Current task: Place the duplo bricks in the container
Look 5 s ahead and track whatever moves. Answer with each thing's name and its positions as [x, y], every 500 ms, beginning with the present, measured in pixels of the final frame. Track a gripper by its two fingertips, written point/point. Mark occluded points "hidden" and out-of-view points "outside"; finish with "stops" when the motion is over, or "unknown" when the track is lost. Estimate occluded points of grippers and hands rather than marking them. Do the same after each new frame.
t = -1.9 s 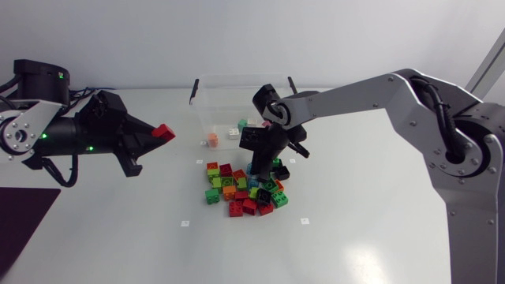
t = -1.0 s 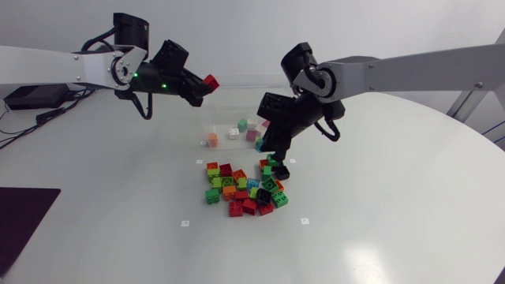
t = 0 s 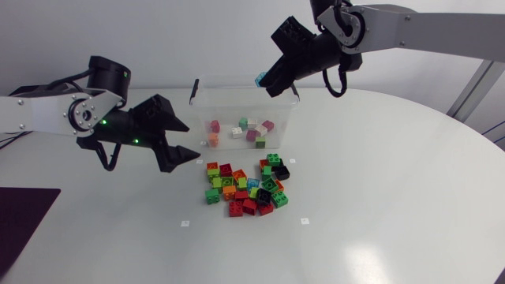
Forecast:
light blue duplo brick: [261, 80] [260, 78] [258, 120] stops
green duplo brick: [212, 196] [212, 196] [212, 196] [215, 200] [211, 195] [211, 160] [215, 109] [221, 90] [226, 91] [226, 87] [222, 116]
robot's left gripper: [190, 131]/[200, 158] [205, 168]/[207, 201] [210, 188]/[210, 218] [215, 199]/[216, 213] [214, 198]/[215, 207] [209, 170]/[210, 179] [215, 111]/[218, 120] [220, 93]/[224, 100] [225, 93]/[230, 100] [224, 80]/[229, 87] [210, 68]/[225, 82]
robot's right gripper: [259, 88]/[266, 80] [257, 82]/[265, 76] [253, 86]/[273, 73] [268, 97]/[291, 80] [281, 162]/[300, 142] [270, 194]/[284, 167] [265, 216]/[275, 187] [260, 211]/[270, 183] [261, 209]/[266, 193] [270, 196]/[274, 183] [275, 168]/[280, 155]

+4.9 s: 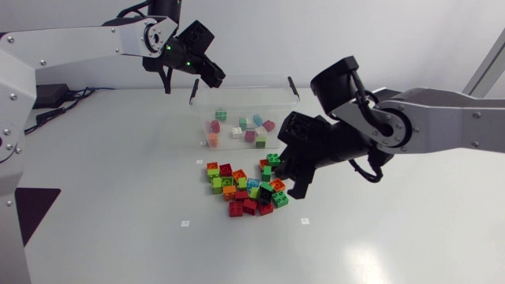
green duplo brick: [221, 114] [228, 121] stops
black duplo brick: [265, 196] [265, 196] [265, 196] [266, 196] [272, 179] [283, 151] [285, 118] [274, 92] [267, 91] [269, 135] [270, 134]
lime duplo brick: [216, 185] [216, 185] [216, 185] [216, 185] [216, 185] [216, 185] [216, 185] [215, 187] [211, 179] [203, 141] [211, 106]
robot's left gripper: [214, 68]/[226, 80] [178, 61]/[200, 82] [163, 104]/[180, 133] [170, 146]/[181, 178] [189, 164]/[197, 196] [207, 187]/[211, 216] [214, 179]/[218, 205] [219, 187]/[221, 199] [211, 183]/[212, 194] [205, 144]/[208, 155] [212, 86]/[218, 94]
robot's right gripper: [275, 176]/[281, 163] [266, 180]/[275, 159] [257, 210]/[266, 183] [261, 211]/[267, 193] [270, 202]/[274, 192] [286, 174]/[290, 164] [285, 126]/[290, 116] [270, 105]/[277, 97] [262, 89]/[269, 84] [257, 96]/[272, 86] [274, 96]/[296, 81]

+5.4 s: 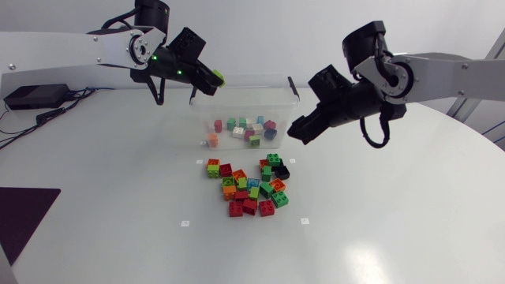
lime duplo brick: [218, 78] [221, 108] [225, 139] stops
green duplo brick: [273, 159] [273, 159] [273, 159] [273, 159] [273, 159] [283, 148] [293, 137] [300, 121] [294, 92] [276, 83] [264, 114]
lime duplo brick: [213, 170] [213, 170] [213, 170] [213, 170] [213, 170] [213, 170] [213, 170] [213, 172] [209, 183] [200, 188] [195, 140]
robot's left gripper: [216, 79]/[223, 85] [212, 77]/[227, 88] [193, 71]/[212, 90] [181, 112]/[192, 141] [182, 142]/[187, 174] [201, 162]/[202, 194] [213, 164]/[213, 193] [218, 168]/[218, 192] [216, 184]/[216, 195] [204, 192]/[203, 202] [199, 142]/[201, 153]
robot's right gripper: [286, 138]/[308, 122] [267, 157]/[292, 144] [263, 161]/[290, 155] [262, 161]/[284, 158] [263, 164]/[280, 162] [271, 165]/[281, 164] [286, 142]/[298, 141] [292, 128]/[304, 126] [285, 85]/[298, 84] [267, 81]/[278, 80] [250, 92]/[273, 89]

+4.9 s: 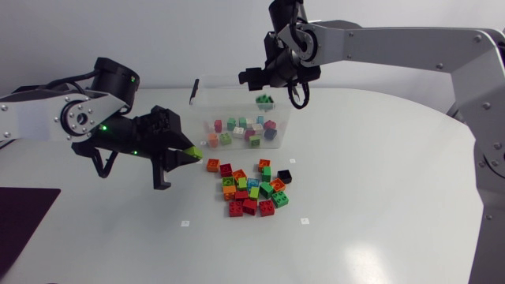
green duplo brick: [264, 102] [263, 138] stops
lime duplo brick: [193, 154] [205, 101] [217, 87] [224, 107] [226, 130] stops
black duplo brick: [284, 176] [284, 176] [284, 176] [284, 176] [284, 176] [284, 176] [288, 165] [297, 132] [290, 102] [273, 88] [260, 88]
orange duplo brick: [213, 165] [213, 165] [213, 165] [213, 165] [213, 165] [213, 165] [213, 165] [213, 165] [210, 170] [199, 166] [196, 136]
robot's left gripper: [198, 154]/[199, 165] [209, 95]/[213, 104] [218, 82]/[223, 88] [217, 72]/[225, 80] [195, 77]/[213, 100] [187, 121]/[197, 150] [197, 155]/[200, 182] [213, 156]/[213, 181] [214, 170]/[213, 181] [201, 174]/[201, 184] [191, 139]/[191, 151]
robot's right gripper: [251, 89]/[271, 88] [258, 82]/[288, 79] [279, 123]/[310, 117] [280, 163]/[307, 155] [274, 176]/[295, 170] [280, 181]/[293, 177] [284, 168]/[294, 165] [292, 137]/[303, 134] [285, 100]/[297, 98] [266, 93]/[278, 91] [251, 91]/[272, 87]

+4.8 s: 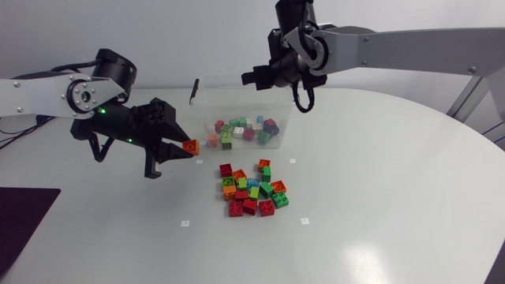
black duplo brick: [264, 83] [254, 97] [244, 110] [237, 122] [241, 125] stops
orange duplo brick: [191, 148] [204, 119] [217, 91] [229, 75] [237, 112] [244, 141] stops
green duplo brick: [280, 200] [280, 200] [280, 200] [280, 200] [280, 200] [280, 200] [280, 200] [293, 189] [305, 161] [308, 155] [301, 121]
robot's left gripper: [193, 148]/[192, 160] [194, 102]/[198, 113] [211, 80]/[217, 88] [229, 72]/[236, 79] [201, 74]/[219, 94] [187, 107]/[202, 137] [194, 164]/[201, 198] [214, 179]/[219, 213] [223, 190]/[225, 220] [230, 196]/[230, 213] [231, 200]/[231, 211]
robot's right gripper: [258, 86]/[271, 84] [250, 92]/[278, 87] [268, 112]/[300, 105] [276, 155]/[305, 145] [276, 178]/[304, 166] [280, 209]/[303, 195] [273, 211]/[291, 200] [286, 201]/[296, 195] [297, 167]/[308, 163] [299, 162]/[310, 157] [292, 128]/[303, 124]

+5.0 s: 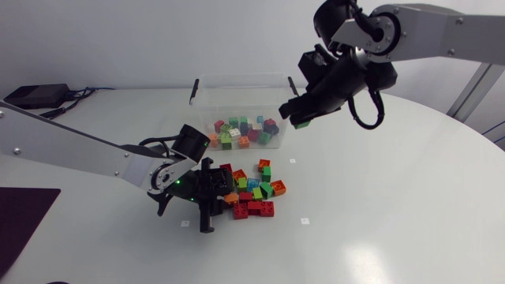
green duplo brick: [301, 121] [283, 116] [265, 111] [249, 111] [245, 134] stops
orange duplo brick: [230, 200] [222, 187] [213, 175] [207, 154] [209, 97] [226, 75] [239, 121] [230, 133] stops
robot's left gripper: [231, 200]/[231, 211] [221, 198]/[221, 207] [212, 175]/[213, 185] [204, 165]/[206, 175] [210, 102]/[215, 110] [226, 80]/[231, 86] [231, 83]/[242, 96] [208, 80]/[226, 105] [187, 118]/[200, 150] [195, 154]/[203, 187] [217, 184]/[219, 215]
robot's right gripper: [292, 128]/[303, 124] [271, 91]/[282, 89] [250, 87]/[261, 85] [236, 84]/[260, 78] [256, 77]/[289, 69] [284, 134]/[316, 123] [286, 162]/[317, 149] [275, 196]/[301, 182] [273, 195]/[296, 183] [275, 192]/[286, 185] [286, 174]/[296, 169]

